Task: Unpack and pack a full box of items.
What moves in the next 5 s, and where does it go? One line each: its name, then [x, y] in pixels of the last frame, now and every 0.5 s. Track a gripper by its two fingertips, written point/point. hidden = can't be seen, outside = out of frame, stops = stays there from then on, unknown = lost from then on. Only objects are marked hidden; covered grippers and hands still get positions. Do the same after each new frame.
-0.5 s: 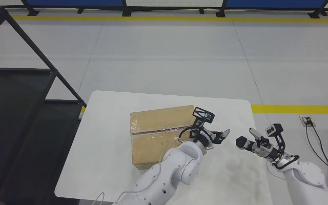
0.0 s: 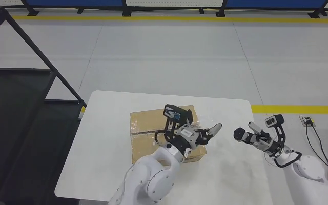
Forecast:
robot's left gripper: [188, 112]/[223, 126] [91, 119]/[112, 118] [84, 129]/[99, 126] [81, 128]/[94, 123] [79, 129]/[91, 125] [80, 133]/[92, 129] [77, 135]/[87, 130] [77, 134]/[86, 129] [78, 134]/[87, 128] [79, 133]/[88, 127] [83, 131]/[92, 126]
robot's right gripper: [251, 123]/[234, 132] [205, 116]/[204, 124] [188, 109]/[193, 120] [180, 113]/[188, 124] [168, 116]/[177, 126] [152, 120]/[163, 129] [141, 126]/[150, 131] [139, 133]/[139, 133] [132, 135]/[133, 136] [133, 134]/[133, 134] [144, 132]/[145, 132]

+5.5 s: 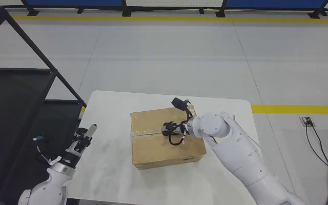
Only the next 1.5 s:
robot's right gripper: [162, 129]/[162, 129] [180, 123]/[180, 123] [195, 121]/[196, 121] [200, 121]/[200, 121]

